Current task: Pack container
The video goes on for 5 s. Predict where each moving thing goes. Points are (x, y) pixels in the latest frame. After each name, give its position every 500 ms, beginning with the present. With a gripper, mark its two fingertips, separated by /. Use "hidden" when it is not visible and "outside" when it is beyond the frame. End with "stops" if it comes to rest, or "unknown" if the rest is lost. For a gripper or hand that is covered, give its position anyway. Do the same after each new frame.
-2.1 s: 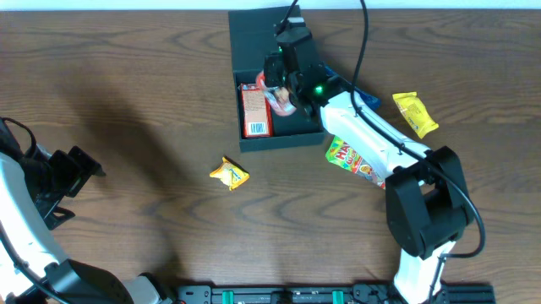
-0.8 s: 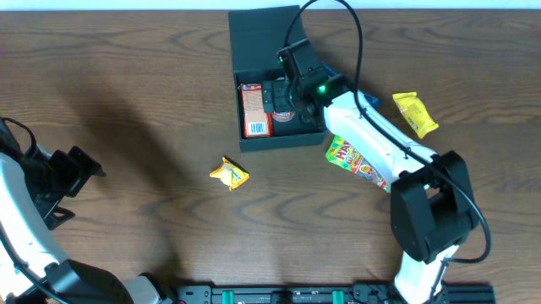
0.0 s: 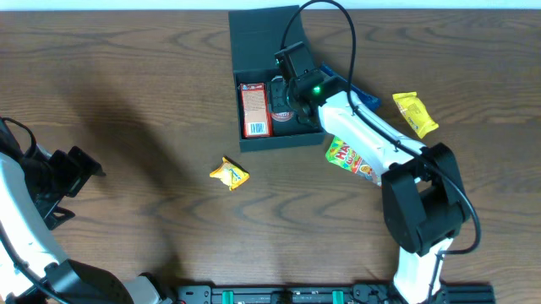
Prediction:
small red chip can: (283, 99) (282, 99) (288, 101) (292, 108) (292, 116) (294, 117) (295, 118) (297, 119) (291, 116) (275, 105) (264, 89)
right gripper: (272, 101)/(295, 99) (280, 91)/(291, 87) (286, 88)/(292, 81) (286, 92)/(292, 81) (284, 98)/(291, 83) (282, 98)/(290, 85) (280, 110)/(297, 96) (282, 120)/(307, 108) (279, 120)/(300, 110) (269, 105)/(280, 95) (267, 86)/(272, 81)

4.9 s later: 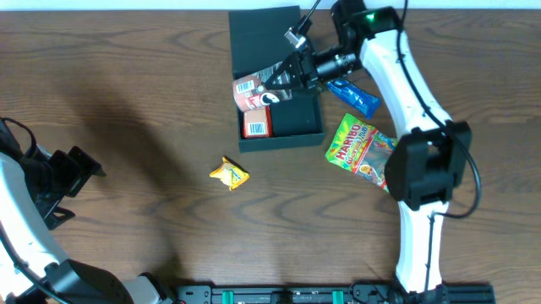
small red chip can: (263, 88) (269, 92) (262, 112) (256, 120) (255, 121) (262, 120) (275, 113) (285, 101) (295, 97) stops
right gripper: (265, 85)/(270, 80) (274, 87)/(278, 83) (282, 100)/(284, 88) (284, 106)/(287, 95) (268, 110)/(275, 102) (265, 111)/(274, 102) (272, 103)/(285, 94) (273, 88)/(290, 84) (286, 99)/(304, 95) (291, 94)/(309, 90) (293, 99)/(310, 90)

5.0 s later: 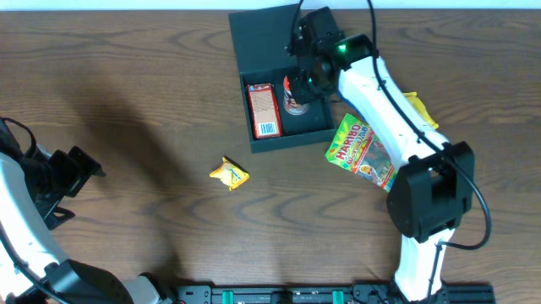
small red chip can: (297, 94) (298, 94) (297, 93) (296, 94) (295, 96) (294, 100) (300, 68) (284, 70) (295, 63) (288, 101) (294, 99)
right gripper: (293, 99)/(310, 90) (294, 105)/(312, 91) (301, 100)/(316, 90) (304, 89)/(319, 85) (298, 90)/(313, 88) (298, 90)/(313, 88) (323, 64)/(328, 58) (309, 69)/(314, 64) (322, 68)/(323, 61) (332, 111)/(335, 100) (316, 107)/(328, 97)

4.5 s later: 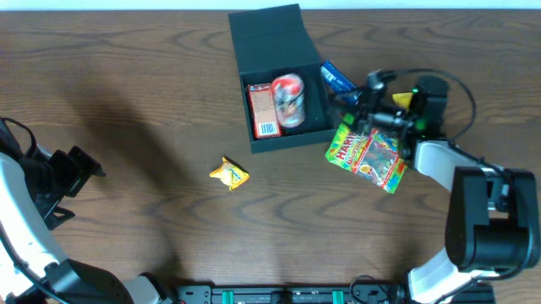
small red chip can: (288, 101) (294, 99) (300, 97) (305, 95) (305, 96) (303, 96) (299, 106) (292, 114) (299, 112) (306, 111) (309, 111)
right gripper: (332, 111)/(335, 100) (316, 107)/(328, 97) (300, 102)/(321, 94) (287, 99)/(316, 91) (286, 98)/(316, 91) (286, 96)/(314, 91) (285, 101)/(311, 97) (279, 105)/(307, 101) (301, 84)/(329, 82) (325, 82)/(349, 74) (336, 96)/(354, 81)

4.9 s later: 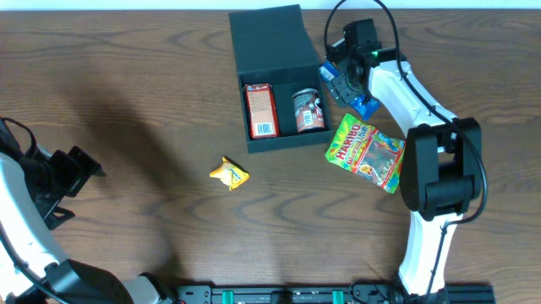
blue snack bar: (349, 89) (348, 90) (347, 91) (347, 91) (346, 92) (339, 97) (331, 103) (335, 95) (337, 89) stops
right gripper: (336, 96)/(354, 80) (337, 96)/(354, 82) (339, 96)/(354, 84) (341, 96)/(353, 85) (341, 96)/(353, 86) (333, 92)/(347, 83) (325, 88)/(341, 80) (335, 92)/(354, 88) (338, 93)/(359, 92) (330, 90)/(352, 90) (330, 88)/(347, 88)

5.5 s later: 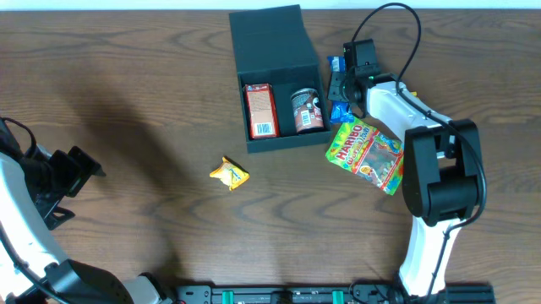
small red chip can: (307, 111) (307, 111) (307, 111) (307, 111) (307, 111) hidden hidden (307, 111) (305, 111) (293, 115) (290, 116)
blue snack bar: (340, 89) (347, 82) (347, 81) (317, 100) (292, 115) (292, 115) (291, 111) (296, 94) (307, 102) hidden (312, 108)
right gripper: (330, 89)/(346, 89) (337, 84)/(353, 84) (337, 82)/(354, 82) (313, 96)/(331, 94) (292, 108)/(311, 105) (281, 116)/(303, 112) (282, 118)/(299, 114) (287, 107)/(303, 103) (296, 116)/(312, 111) (302, 126)/(320, 121) (304, 125)/(322, 120)

